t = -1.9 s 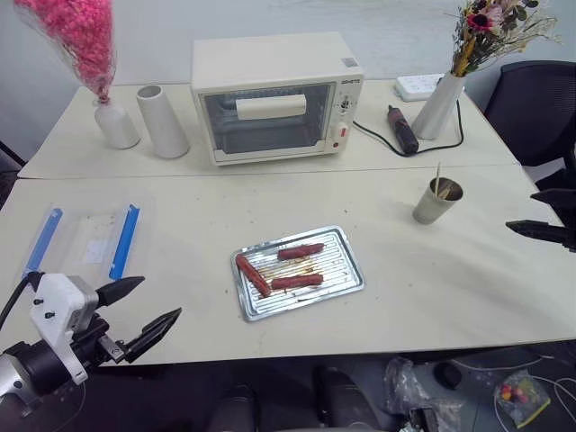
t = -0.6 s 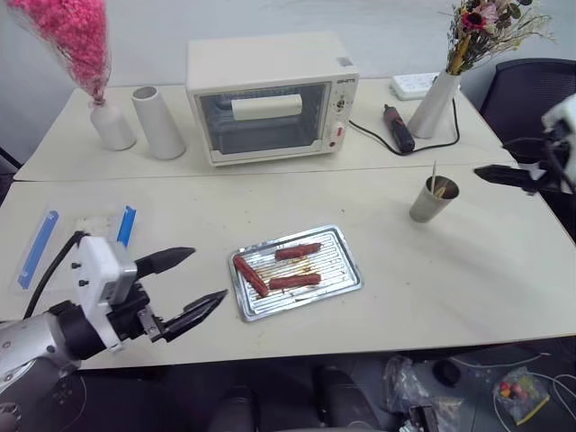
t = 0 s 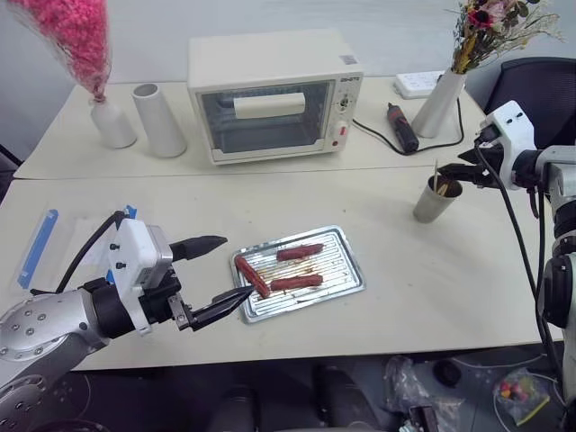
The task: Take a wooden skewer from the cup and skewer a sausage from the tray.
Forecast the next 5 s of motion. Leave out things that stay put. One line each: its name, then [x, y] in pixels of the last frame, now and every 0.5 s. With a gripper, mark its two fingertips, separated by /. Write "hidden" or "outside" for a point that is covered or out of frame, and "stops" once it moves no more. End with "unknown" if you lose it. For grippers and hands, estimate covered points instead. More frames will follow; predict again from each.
wooden skewer: [435, 185] [432, 188] [432, 189] [437, 180] [442, 141] [400, 100] [330, 128] [299, 143] [296, 150] stops
left gripper: [228, 239]/[256, 286] [226, 235]/[254, 282] [228, 232]/[255, 278] [232, 226]/[260, 273] [254, 205]/[281, 251] [263, 175]/[293, 217] [256, 160]/[293, 196] [259, 150]/[293, 179] [271, 155]/[294, 173] [277, 159]/[292, 170] [283, 164]/[289, 167]
right gripper: [457, 156]/[436, 170] [445, 150]/[427, 164] [429, 159]/[419, 166] [431, 152]/[429, 156] [444, 99]/[442, 103] [416, 46]/[413, 50] [350, 83]/[351, 88] [321, 103]/[323, 108] [319, 112]/[320, 118] [321, 114]/[323, 120] [323, 115]/[325, 121]

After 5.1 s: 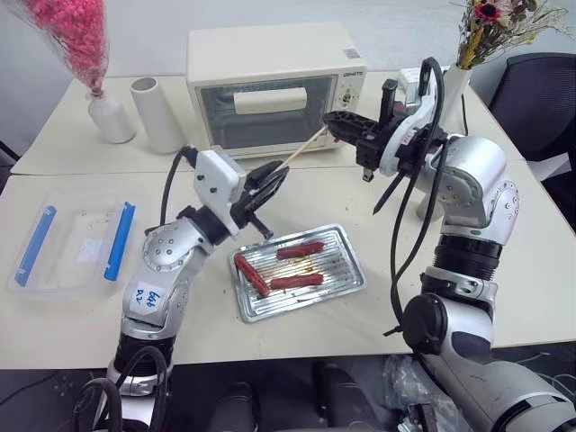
wooden skewer: [298, 151] [298, 153] [299, 151] [289, 149] [224, 171] [204, 219] [213, 218] [217, 217] [221, 215] [220, 212] [225, 211]
left gripper: [284, 161]/[289, 167] [274, 149]/[294, 167] [289, 158]/[292, 161] [272, 160]/[275, 164] [203, 179]/[207, 184] [181, 225]/[184, 229] [192, 224]/[195, 229] [197, 223]/[200, 228] [201, 220]/[203, 226] [199, 218]/[202, 222] [203, 216]/[205, 221]
right gripper: [323, 115]/[325, 121] [321, 117]/[323, 123] [323, 115]/[325, 121] [326, 114]/[328, 142] [356, 164]/[337, 188] [327, 195]/[320, 235] [320, 212]/[316, 240] [316, 246]/[315, 281] [310, 259]/[309, 284] [301, 267]/[299, 287] [296, 272]/[294, 285]

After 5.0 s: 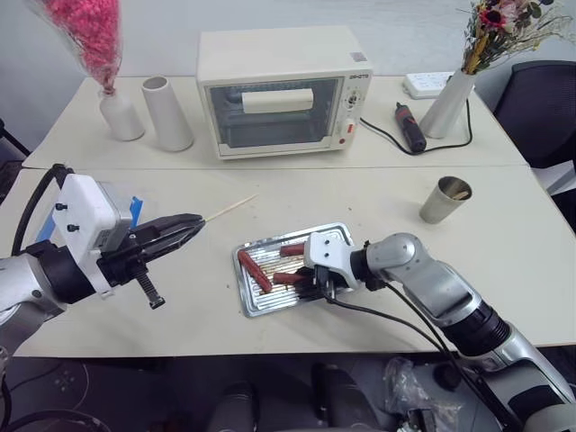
wooden skewer: [225, 211] [226, 213] [242, 251] [253, 268] [258, 269] [263, 267] [264, 264] [261, 259] [262, 257] stops
red sausage: [299, 280] [300, 280] [322, 261] [332, 256] [330, 256] [324, 258] [323, 257] [325, 257] [323, 257] [321, 256] [317, 254]
left gripper: [203, 216]/[205, 221] [206, 218]/[209, 223] [219, 251]/[220, 258] [223, 266]/[224, 272] [228, 267]/[229, 274] [232, 264]/[233, 270] [233, 261]/[233, 267] [229, 257]/[229, 263] [230, 255]/[230, 261] stops
right gripper: [296, 272]/[294, 285] [298, 272]/[296, 286] [322, 254]/[322, 267] [332, 249]/[333, 263] [330, 249]/[332, 264] [325, 251]/[328, 266] [324, 250]/[326, 265] [325, 250]/[327, 265] [324, 250]/[326, 264] [322, 249]/[323, 264] [318, 246]/[321, 262]

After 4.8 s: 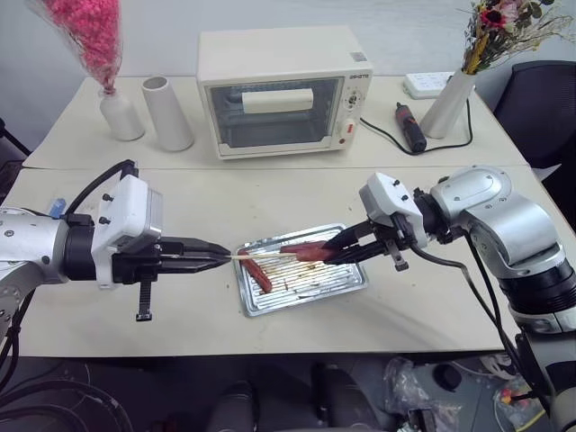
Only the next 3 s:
wooden skewer: [264, 256] [269, 254] [274, 252] [274, 252] [186, 216] [112, 214] [95, 242]
red sausage: [320, 255] [313, 252] [307, 249] [301, 249] [208, 202] [127, 197] [104, 229]
left gripper: [231, 253]/[231, 259] [237, 251]/[237, 257] [243, 249]/[243, 255] [244, 249]/[244, 256] [161, 224]/[164, 230] [96, 224]/[100, 227] [85, 242]/[88, 245]
right gripper: [320, 247]/[323, 263] [315, 245]/[317, 260] [310, 242]/[312, 258] [300, 233]/[307, 262] [304, 194]/[308, 232] [307, 170]/[306, 214] [303, 169]/[301, 219]

